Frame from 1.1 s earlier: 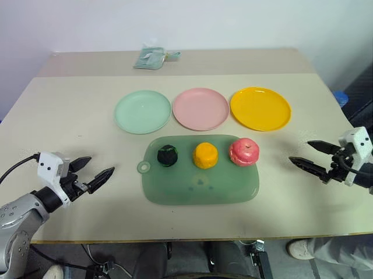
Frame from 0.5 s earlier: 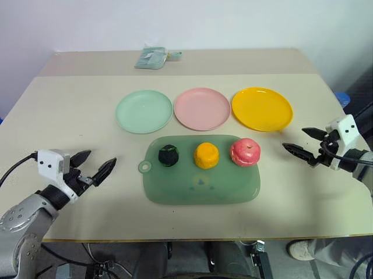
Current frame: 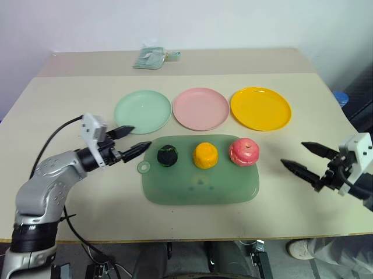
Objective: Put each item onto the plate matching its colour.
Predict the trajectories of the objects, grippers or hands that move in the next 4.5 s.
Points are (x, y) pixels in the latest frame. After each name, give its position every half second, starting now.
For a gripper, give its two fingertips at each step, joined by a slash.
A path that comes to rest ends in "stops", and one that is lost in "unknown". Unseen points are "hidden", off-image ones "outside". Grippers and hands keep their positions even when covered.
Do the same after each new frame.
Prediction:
dark green mangosteen: (168, 155) (167, 153) (161, 138) (155, 122) (152, 116) stops
yellow-orange fruit: (206, 155) (206, 155) (206, 155) (206, 155) (208, 149) (219, 127) (261, 109) (261, 109) hidden hidden
pink-red apple: (244, 152) (244, 152) (244, 152) (244, 152) (244, 152) (244, 152) (244, 152) (237, 144) (211, 104) (209, 108)
left gripper: (135, 127)/(152, 142) (164, 145)/(173, 164) (152, 142)/(163, 159) (137, 140)/(151, 160) (150, 161)/(162, 187) (156, 162)/(168, 188) (158, 157)/(172, 182) (150, 150)/(166, 173) (111, 141)/(134, 154) (104, 144)/(130, 155)
right gripper: (301, 142)/(280, 159) (261, 162)/(247, 187) (239, 153)/(226, 178) (216, 142)/(204, 168) (209, 136)/(197, 157) (223, 118)/(209, 132) (258, 107)/(244, 114) (242, 132)/(232, 151) (222, 98)/(208, 109) (241, 97)/(224, 115)

